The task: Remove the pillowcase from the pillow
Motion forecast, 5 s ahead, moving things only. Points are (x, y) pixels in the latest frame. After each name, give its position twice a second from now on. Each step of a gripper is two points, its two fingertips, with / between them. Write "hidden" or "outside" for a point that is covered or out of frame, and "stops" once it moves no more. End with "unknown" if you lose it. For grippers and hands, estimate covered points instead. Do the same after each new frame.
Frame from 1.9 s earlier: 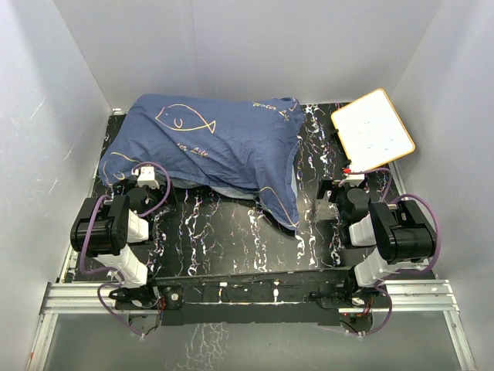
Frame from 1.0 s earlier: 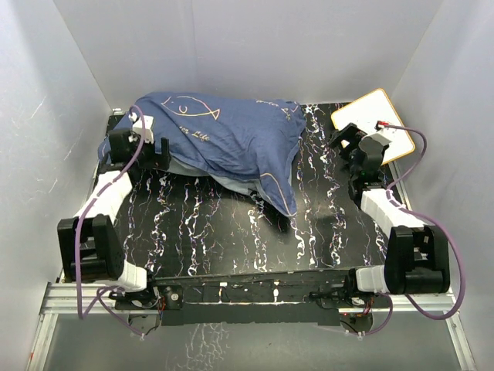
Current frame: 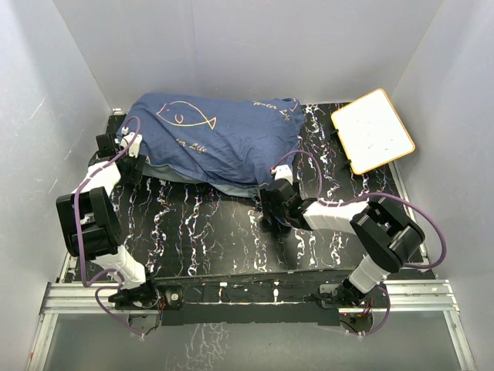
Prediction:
blue pillowcase: (214, 144) (214, 144) (214, 157) (196, 180) (199, 191) (207, 200) (202, 197) (200, 195) (196, 193) stops
robot's left gripper: (119, 173)/(137, 178) (129, 175)/(130, 176) (127, 181)/(128, 181) (103, 134)/(104, 134) (115, 115)/(116, 116) (170, 112)/(196, 127) (202, 179)/(216, 193) (186, 173)/(187, 174) (170, 163)/(177, 168) (221, 160)/(239, 177) (222, 171)/(226, 177)
robot's right gripper: (267, 207)/(287, 203) (278, 201)/(280, 201) (278, 206)/(280, 206) (278, 172)/(280, 172) (274, 140)/(276, 141) (275, 155)/(295, 158) (270, 177)/(292, 181) (272, 211)/(276, 211) (283, 220)/(284, 221) (271, 219)/(273, 219) (269, 220)/(271, 220)

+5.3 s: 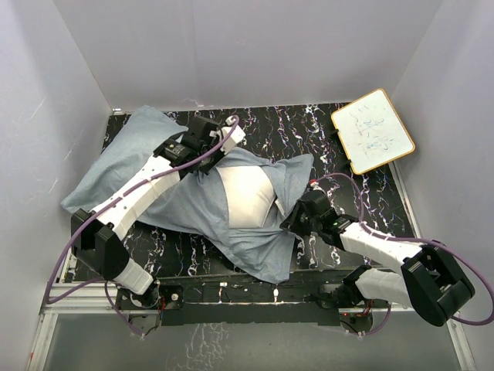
blue pillowcase: (193, 192) (193, 192) (193, 192) (181, 190) (167, 189) (178, 163) (179, 168) (176, 181) (173, 193) (168, 199) (176, 200)
white pillow: (194, 187) (194, 186) (194, 186) (180, 182) (162, 178) (173, 157) (173, 161) (169, 171) (165, 181) (163, 191) (179, 190)
robot's left gripper: (209, 161)/(209, 161) (208, 158)/(209, 159) (209, 165)/(209, 166) (207, 170)/(208, 171) (201, 155)/(201, 156) (175, 128)/(176, 129) (135, 140)/(155, 146) (147, 77)/(177, 97) (191, 95)/(211, 118) (218, 103)/(233, 113) (200, 127)/(201, 127)
robot's right gripper: (282, 225)/(283, 226) (277, 181)/(291, 188) (254, 196)/(274, 207) (238, 190)/(252, 200) (218, 184)/(225, 187) (215, 138)/(217, 138) (222, 135)/(224, 133) (205, 146)/(207, 144) (190, 170)/(191, 167) (173, 201)/(174, 197) (227, 176)/(229, 173)

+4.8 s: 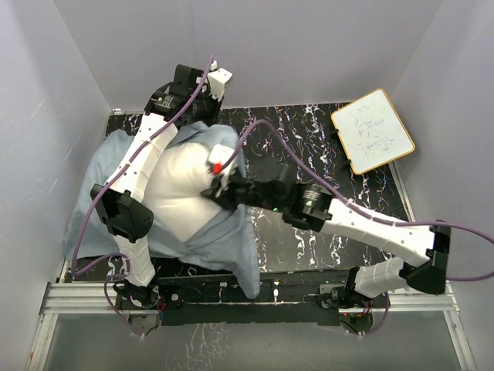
blue pillowcase: (167, 202) (194, 194) (190, 194) (185, 194) (178, 201) (176, 203) (180, 201) (174, 196) (174, 192) (183, 194) (175, 191)
white pillow: (168, 195) (200, 182) (192, 182) (181, 182) (176, 188) (175, 190) (177, 188) (173, 185) (175, 182) (185, 181) (179, 178)
robot's left gripper: (216, 122)/(217, 122) (165, 128)/(177, 132) (170, 97)/(195, 119) (202, 141)/(217, 165) (206, 159)/(215, 176) (204, 158)/(215, 182) (202, 147)/(213, 174) (201, 149)/(209, 170) (202, 158)/(202, 160) (217, 155)/(218, 157) (206, 150)/(207, 152)
robot's right gripper: (200, 192)/(202, 188) (249, 166)/(252, 164) (237, 161)/(240, 159) (214, 160)/(215, 159) (214, 174)/(215, 172) (213, 177)/(215, 176) (212, 167)/(213, 166) (202, 162)/(203, 161) (202, 156)/(203, 155) (231, 152)/(231, 151) (253, 154)/(262, 140)

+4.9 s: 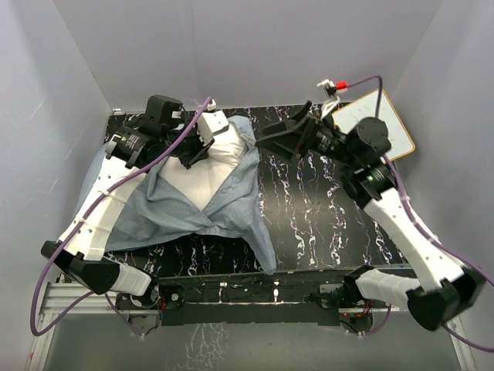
blue pillowcase: (176, 193) (170, 184) (170, 179) (170, 187) (172, 184) (175, 182) (179, 177) (187, 168) (205, 152) (201, 158) (197, 175)
white pillow: (179, 179) (178, 172) (179, 169) (178, 174) (181, 172) (184, 171) (188, 164) (193, 155) (205, 142) (205, 158) (203, 171)
robot's left gripper: (207, 153)/(208, 155) (205, 145)/(206, 147) (203, 142)/(204, 144) (201, 143)/(203, 144) (201, 144)/(202, 146) (201, 142)/(202, 143) (203, 128)/(204, 130) (200, 103)/(201, 105) (209, 91)/(211, 93) (206, 132)/(207, 134) (207, 144)/(208, 145)
robot's right gripper: (255, 141)/(261, 129) (224, 196)/(244, 187) (254, 195)/(264, 192) (258, 164)/(280, 163) (227, 165)/(251, 162) (263, 177)/(271, 177) (266, 181)/(268, 181) (265, 186)/(267, 187) (255, 191)/(256, 191) (268, 128)/(287, 133) (256, 139)/(274, 137)

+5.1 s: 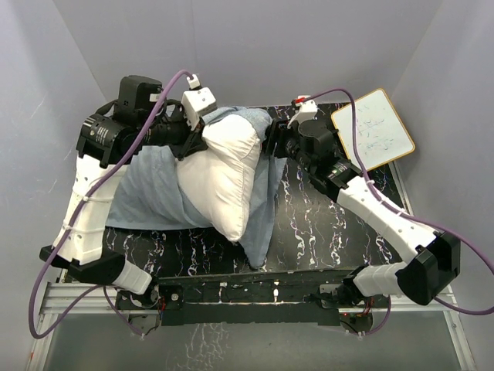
blue pillowcase: (196, 178) (196, 172) (195, 170) (193, 172) (189, 223) (200, 187) (236, 167) (231, 171) (217, 173) (202, 169) (196, 154)
white pillow: (202, 173) (208, 175) (211, 177) (211, 180) (202, 211) (225, 158) (250, 112) (243, 119) (234, 122) (219, 115) (202, 95)
robot's left gripper: (208, 145)/(209, 146) (216, 170)/(217, 171) (223, 190)/(224, 192) (225, 191)/(225, 193) (218, 200)/(219, 202) (230, 110)/(232, 112) (238, 62)/(240, 64) (213, 72)/(215, 73) (216, 69)/(218, 71) (202, 65)/(205, 67) (188, 54)/(191, 55)
robot's right gripper: (260, 137)/(274, 135) (269, 116)/(278, 116) (260, 111)/(269, 111) (284, 100)/(285, 101) (264, 97)/(267, 98) (298, 100)/(319, 107) (300, 85)/(320, 85) (289, 117)/(304, 110) (270, 151)/(286, 129) (230, 115)/(255, 102) (231, 36)/(234, 34)

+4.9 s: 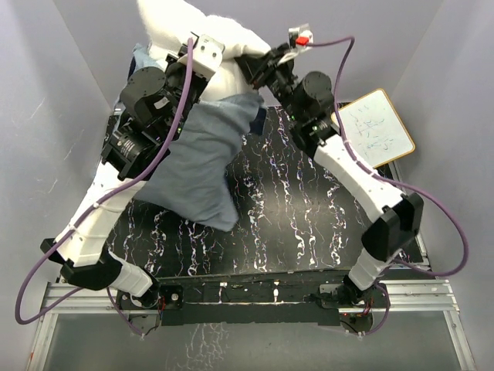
blue pillowcase: (191, 151) (213, 163) (234, 174) (236, 180) (236, 183) (235, 183) (235, 183) (235, 183) (235, 182) (232, 183) (229, 184)
white pillow: (201, 91) (207, 110) (214, 128) (216, 137) (216, 145) (216, 144) (216, 142) (216, 142) (214, 136) (210, 133) (207, 133)
robot's left gripper: (195, 56)/(197, 58) (151, 46)/(194, 75) (190, 74)/(217, 113) (194, 78)/(218, 119) (198, 109)/(213, 149) (209, 128)/(210, 131) (212, 121)/(214, 124) (211, 119)/(212, 122) (208, 107)/(209, 110) (200, 89)/(202, 92) (199, 94)/(201, 97)
robot's right gripper: (237, 52)/(241, 50) (223, 51)/(226, 47) (222, 83)/(225, 79) (221, 101)/(223, 96) (213, 129)/(214, 124) (221, 140)/(234, 110) (249, 140)/(264, 129) (261, 153)/(268, 149) (272, 164)/(273, 164) (272, 181)/(287, 177) (259, 154)/(274, 123)

